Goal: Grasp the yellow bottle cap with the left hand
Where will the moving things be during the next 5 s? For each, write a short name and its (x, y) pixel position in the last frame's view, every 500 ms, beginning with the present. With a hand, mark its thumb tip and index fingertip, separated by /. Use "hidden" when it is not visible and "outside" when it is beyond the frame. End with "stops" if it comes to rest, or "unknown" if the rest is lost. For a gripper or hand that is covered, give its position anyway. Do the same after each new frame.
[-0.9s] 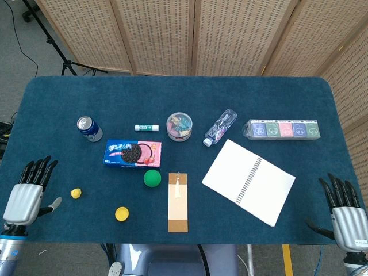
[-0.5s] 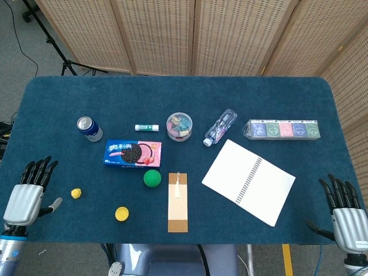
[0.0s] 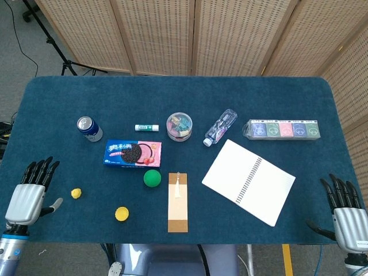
small yellow toy: (76, 193) (76, 193) (76, 193) (76, 193) (76, 193) (76, 194) (79, 192) (93, 193) (110, 197) (121, 206) (123, 212)
left robot hand: (62, 200)/(59, 162) (64, 200)/(68, 177) (70, 200)/(75, 180) (73, 200)/(79, 183) (74, 200)/(78, 185) (75, 200)/(78, 189) (78, 198)/(81, 187) (92, 198)/(95, 187) (108, 203)/(112, 191) (118, 212)/(124, 201) (120, 218)/(126, 207)
right robot hand: (306, 222)/(321, 179) (307, 222)/(321, 179) (308, 221)/(322, 179) (309, 221)/(323, 179) (309, 221)/(324, 179) (309, 221)/(324, 179) (309, 221)/(324, 179) (309, 222)/(324, 180) (311, 223)/(326, 181) (313, 224)/(329, 182) (313, 224)/(330, 182)

